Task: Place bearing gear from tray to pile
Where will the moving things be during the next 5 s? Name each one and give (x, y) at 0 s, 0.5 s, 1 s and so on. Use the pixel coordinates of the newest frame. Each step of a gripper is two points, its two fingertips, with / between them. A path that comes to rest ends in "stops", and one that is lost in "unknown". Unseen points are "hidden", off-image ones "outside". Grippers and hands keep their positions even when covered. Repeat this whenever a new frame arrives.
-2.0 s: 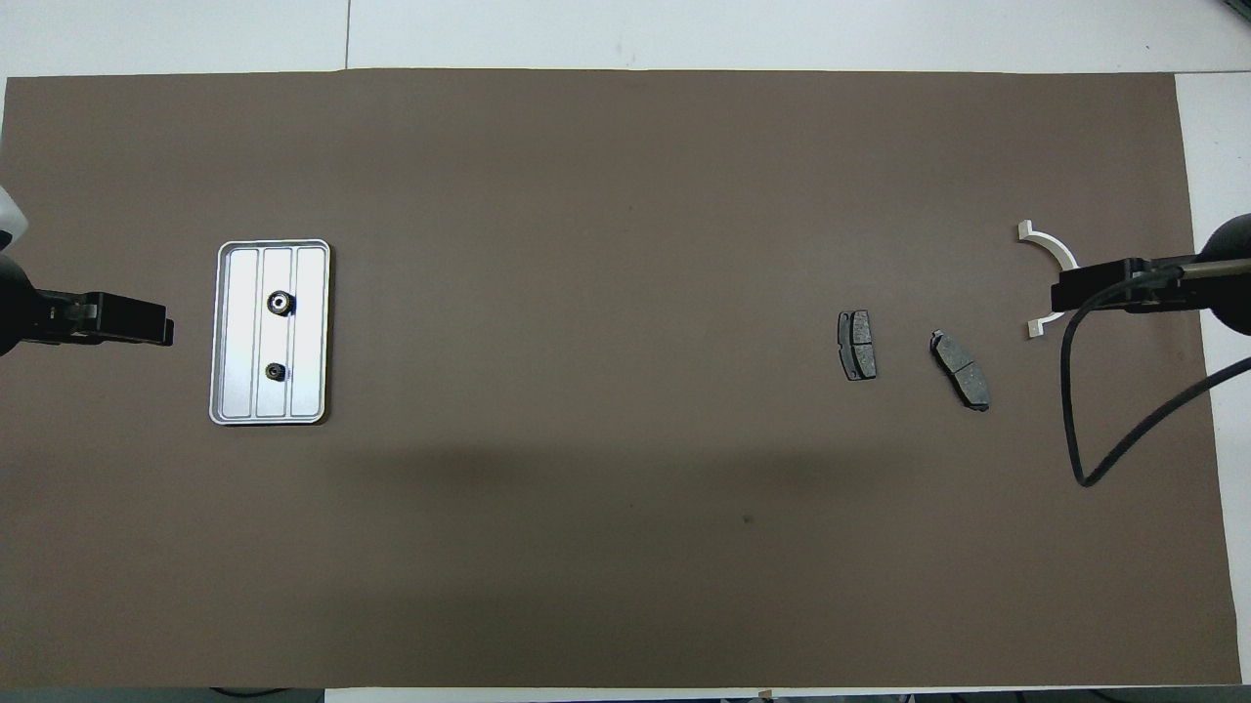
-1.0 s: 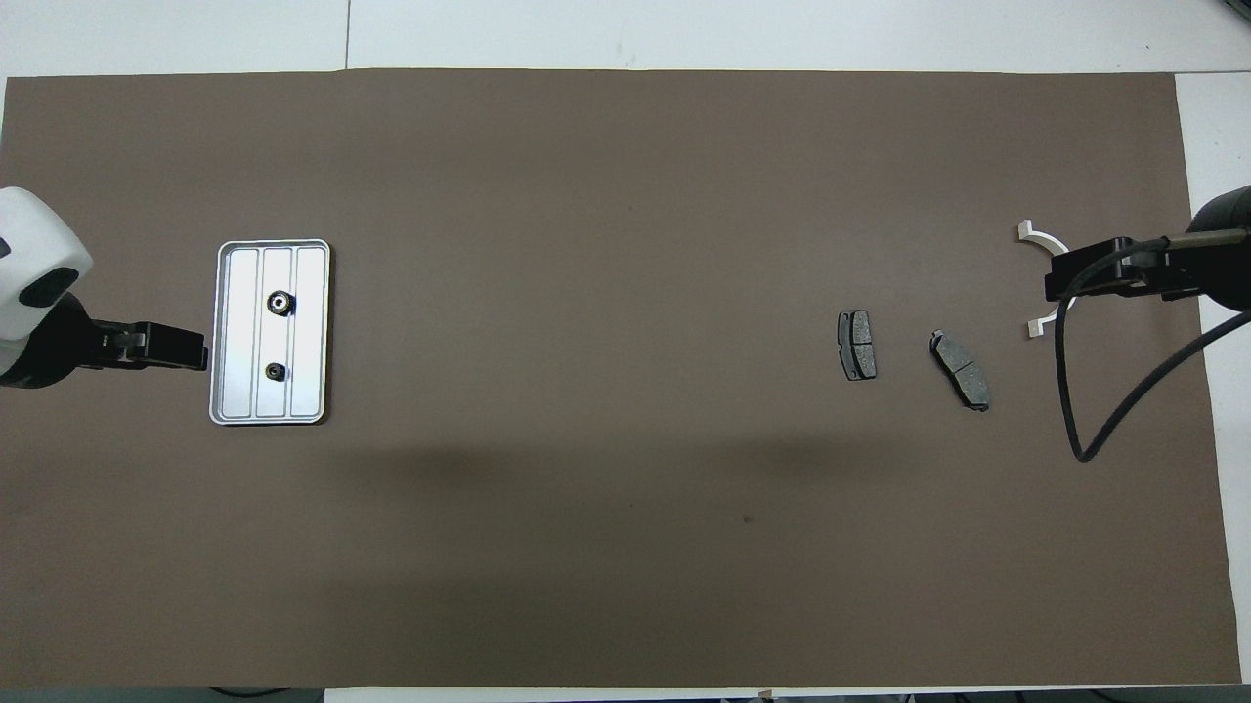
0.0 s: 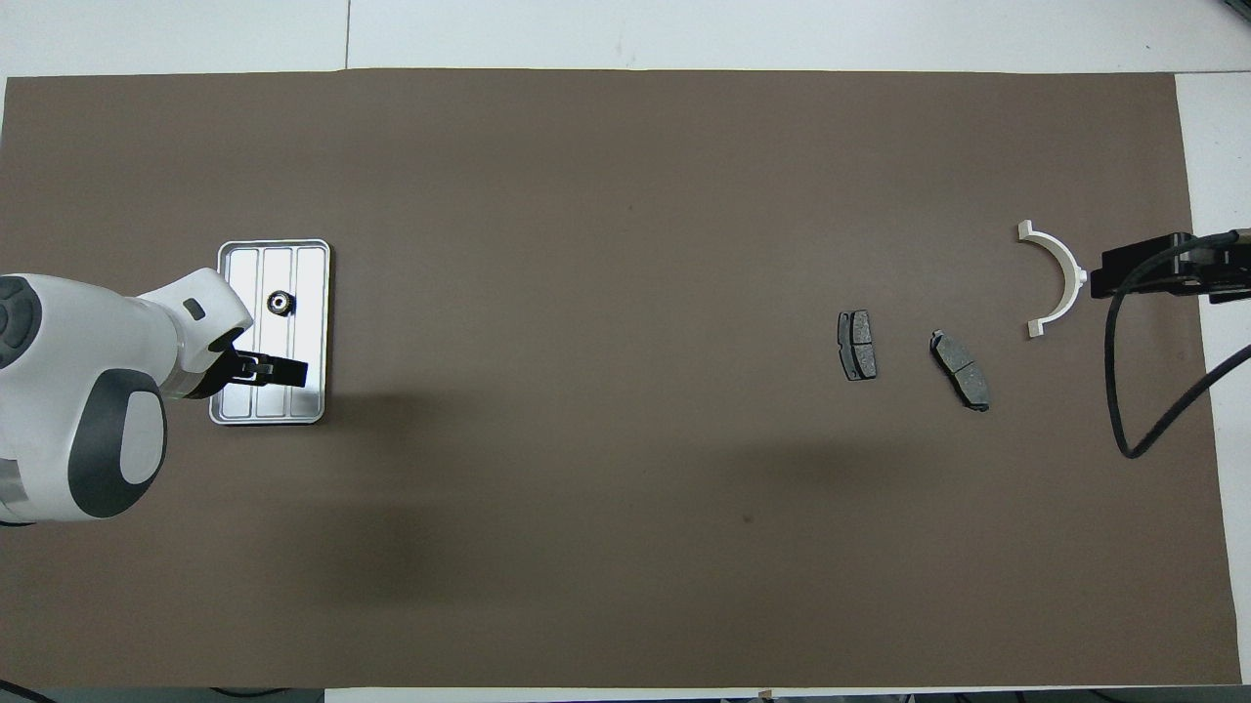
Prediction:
small black bearing gear: hidden hidden hidden hidden (274, 364) (265, 327) (339, 302) hidden hidden hidden (538, 334)
robot's left gripper: (294, 372)/(220, 365) (287, 372)/(217, 366) (293, 368)/(225, 362) (291, 368)/(235, 363) (276, 365)/(259, 364) (268, 339)/(250, 339) (325, 295)/(306, 300) (480, 317)/(465, 329) (541, 319)/(529, 331) (543, 323)/(531, 335) (545, 310)/(506, 343)
robot's right gripper: (1211, 289)/(1100, 284) (1223, 290)/(1111, 283) (1211, 285)/(1099, 280) (1183, 266)/(1071, 266) (1169, 267)/(1058, 268) (1190, 267)/(1080, 265) (1181, 274)/(1071, 273) (1170, 290)/(1061, 289) (1171, 291)/(1062, 291) (1113, 304)/(1008, 296) (1025, 312)/(928, 300)

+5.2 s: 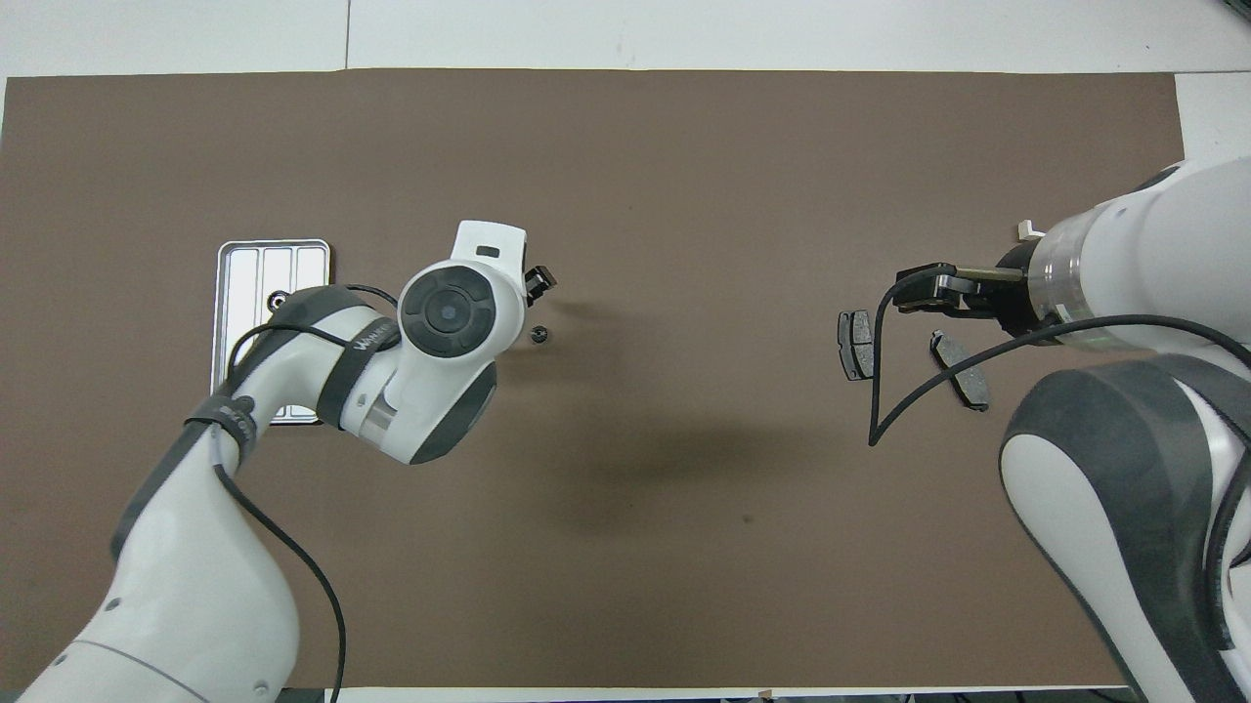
larger black bearing gear with silver centre: (281, 303) (281, 303) (281, 303) (281, 303) (281, 303) (281, 303) (289, 304) (283, 294) (268, 276) (281, 273) (290, 275)
robot's left gripper: (527, 288)/(471, 328) (309, 254)/(230, 272) (281, 265)/(207, 267) (285, 278)/(217, 277) (294, 297)/(233, 294) (306, 299)/(245, 295) (299, 298)/(275, 296) (295, 292)/(271, 291) (272, 267)/(247, 266) (292, 267)/(266, 269) (295, 268)/(270, 269)
robot's right gripper: (1001, 317)/(907, 301) (986, 318)/(896, 296) (977, 314)/(887, 294) (967, 330)/(876, 311) (931, 331)/(840, 311) (910, 347)/(822, 316) (805, 373)/(727, 334) (711, 378)/(644, 338) (632, 378)/(571, 339) (590, 358)/(533, 319) (579, 363)/(523, 325)

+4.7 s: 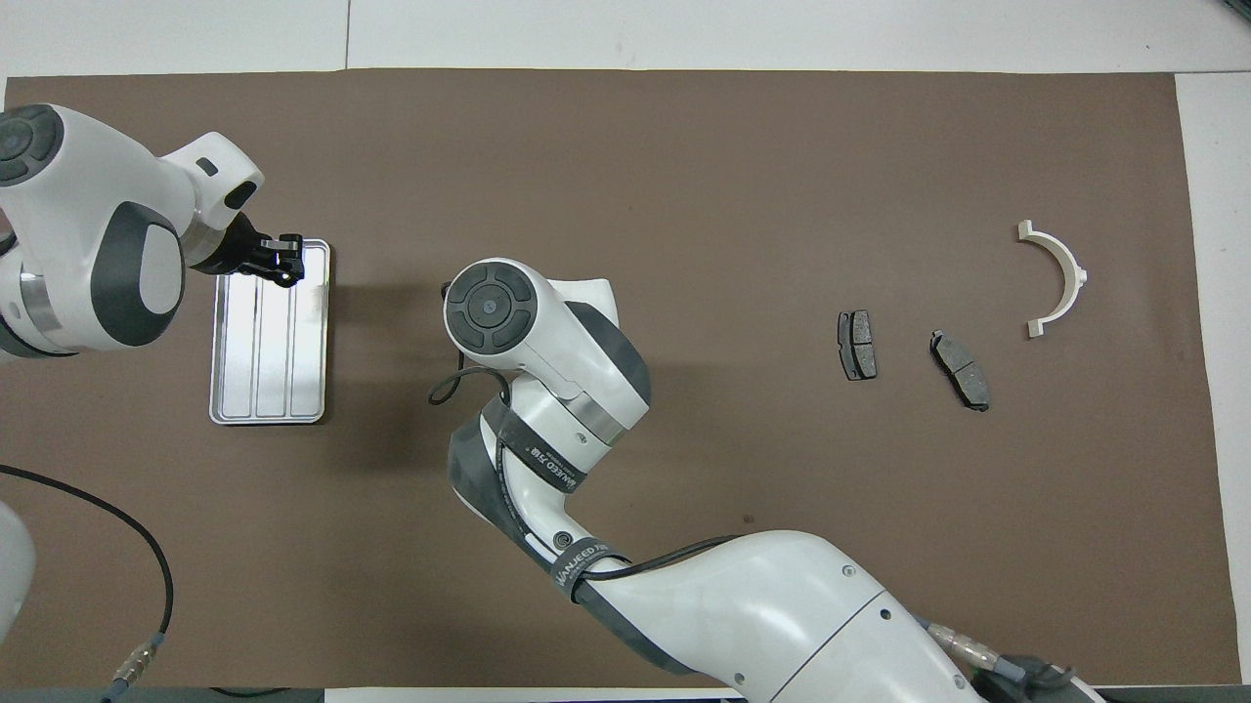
larger black bearing gear with silver centre: (287, 273) (291, 275) (303, 272) (330, 268) (358, 264) (367, 267) (416, 283) hidden hidden hidden (555, 361)
robot's left gripper: (295, 267)/(269, 269) (297, 269)/(272, 270) (302, 267)/(276, 270) (333, 259)/(309, 264) (362, 254)/(338, 262) (374, 255)/(352, 264) (404, 264)/(382, 274) (532, 314)/(510, 326) (565, 349)/(544, 361) (561, 343)/(519, 365) (510, 277)/(446, 311)
robot's right gripper: (579, 358)/(523, 319) (575, 373)/(520, 338) (568, 370)/(521, 339) (568, 361)/(527, 333) (552, 347)/(539, 338) (574, 330)/(561, 321) (696, 259)/(679, 253) (835, 216)/(816, 214) (913, 211)/(896, 212) (926, 254)/(909, 255) (945, 255)/(929, 256)

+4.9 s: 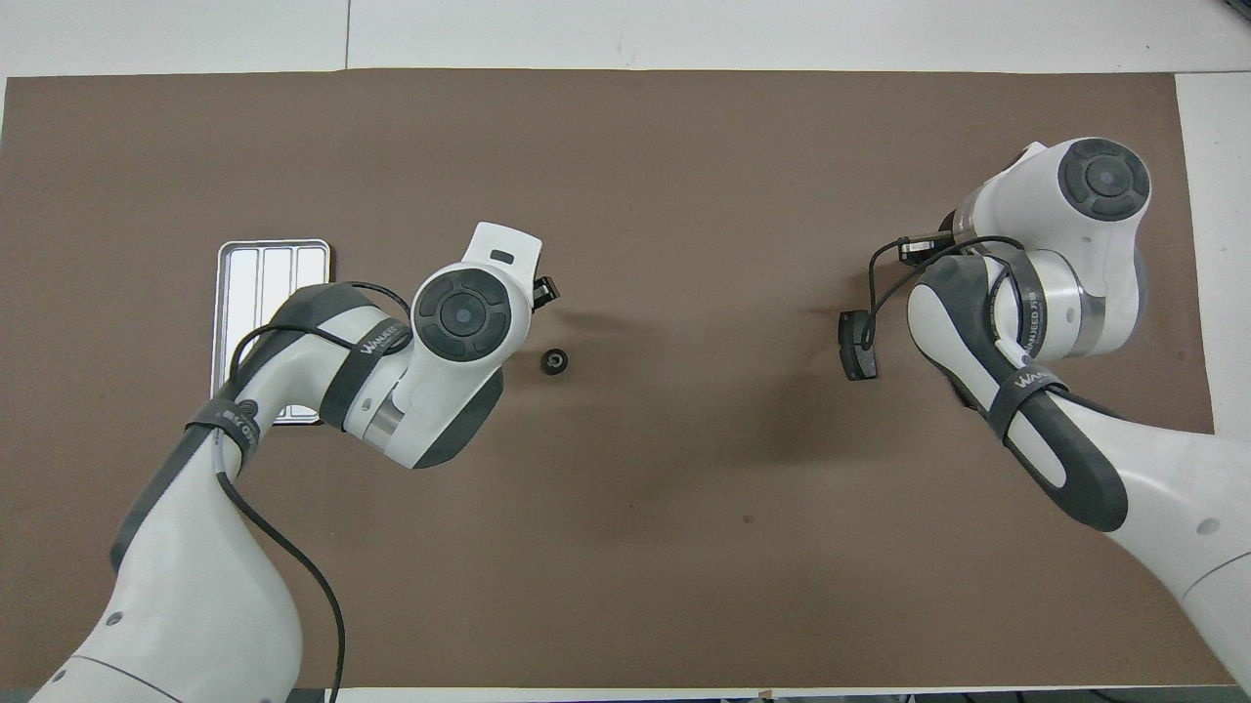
robot's left gripper: (526, 294)/(464, 326) (466, 256)/(398, 285) (393, 276)/(318, 279) (311, 289)/(233, 288) (249, 298)/(161, 299) (236, 341)/(145, 342) (172, 365)/(70, 368) stops
robot's right gripper: (935, 257)/(919, 258) (963, 257)/(947, 259) (969, 255)/(934, 259) (926, 259)/(856, 260) (780, 311)/(707, 290) (673, 358)/(600, 328) (615, 381)/(551, 347) (594, 377)/(533, 345) (593, 377)/(534, 346) (586, 376)/(527, 345) (582, 380)/(527, 352)

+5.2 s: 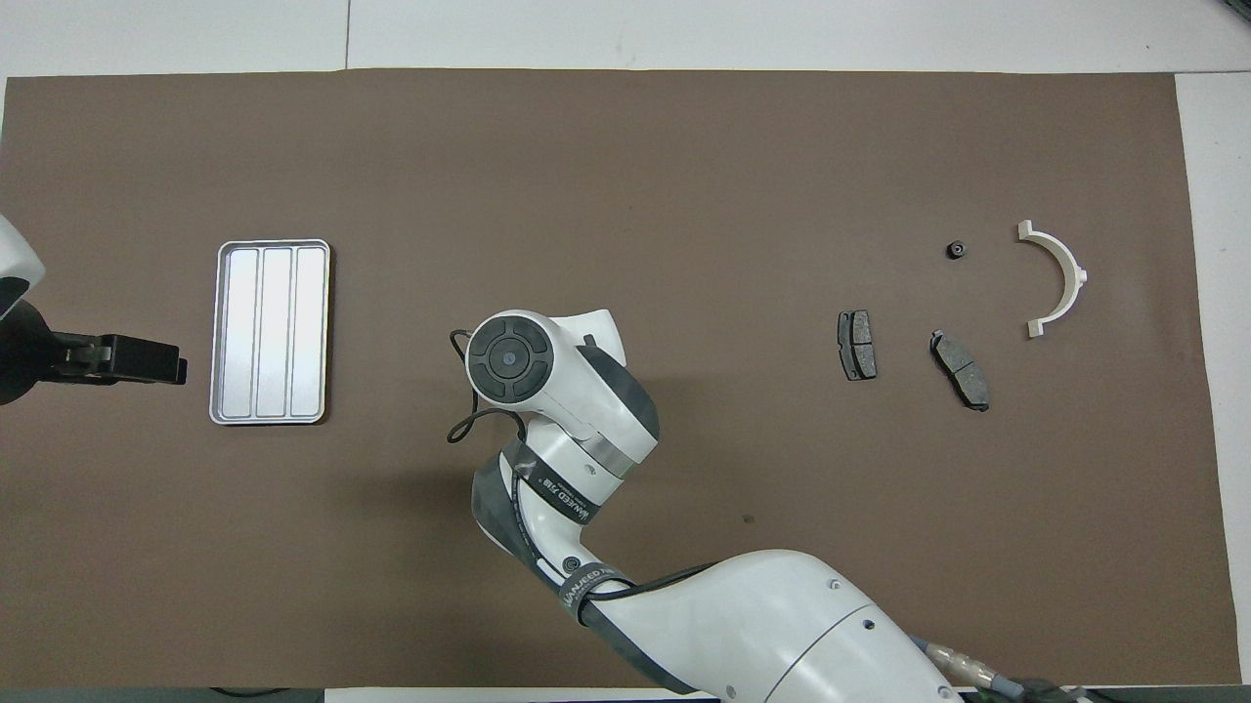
robot's right gripper: (583, 379)/(531, 353) (567, 368)/(544, 357) (576, 367)/(554, 356) (681, 285)/(656, 277) (834, 229)/(805, 228) (888, 235)/(861, 235) (897, 252)/(872, 253) (899, 253)/(867, 253) (914, 247)/(848, 248) (917, 244)/(850, 245) (922, 240)/(854, 241)

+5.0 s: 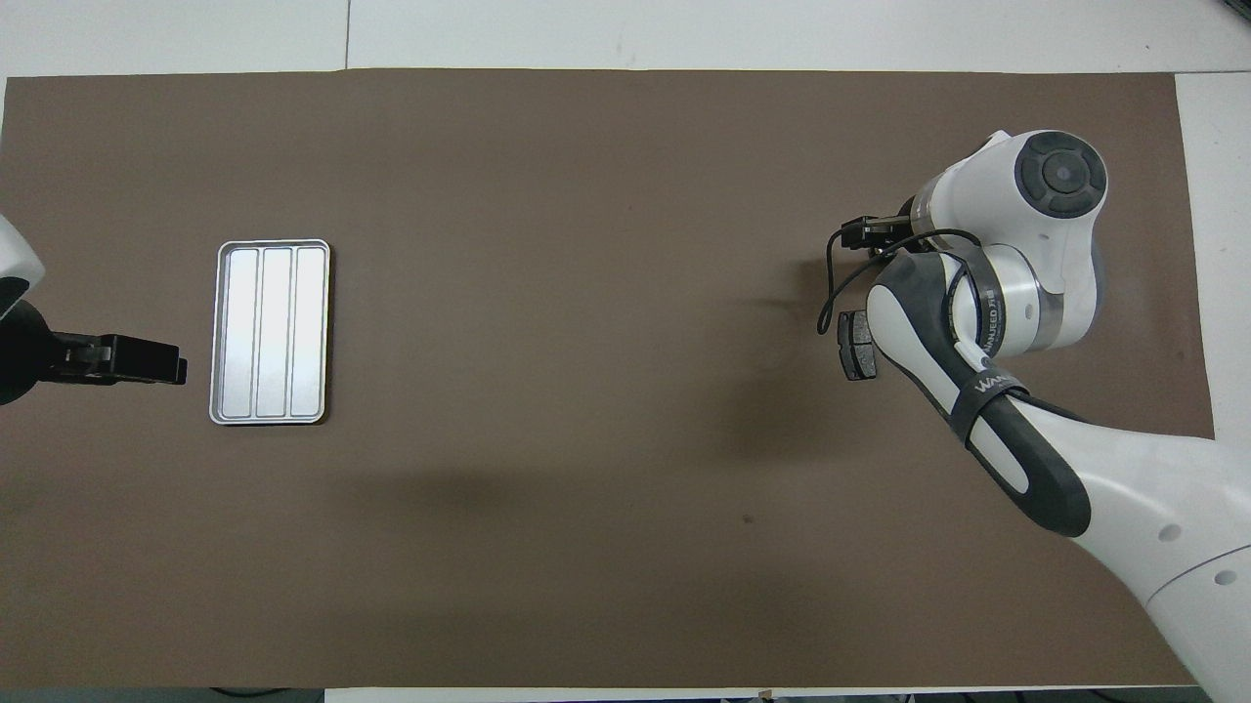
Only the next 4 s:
robot's right gripper: (923, 240)/(855, 241) (971, 246)/(895, 245) (1059, 254)/(968, 253) (1145, 329)/(1037, 333) (1147, 325)/(1040, 329) (1140, 320)/(1034, 324) stops

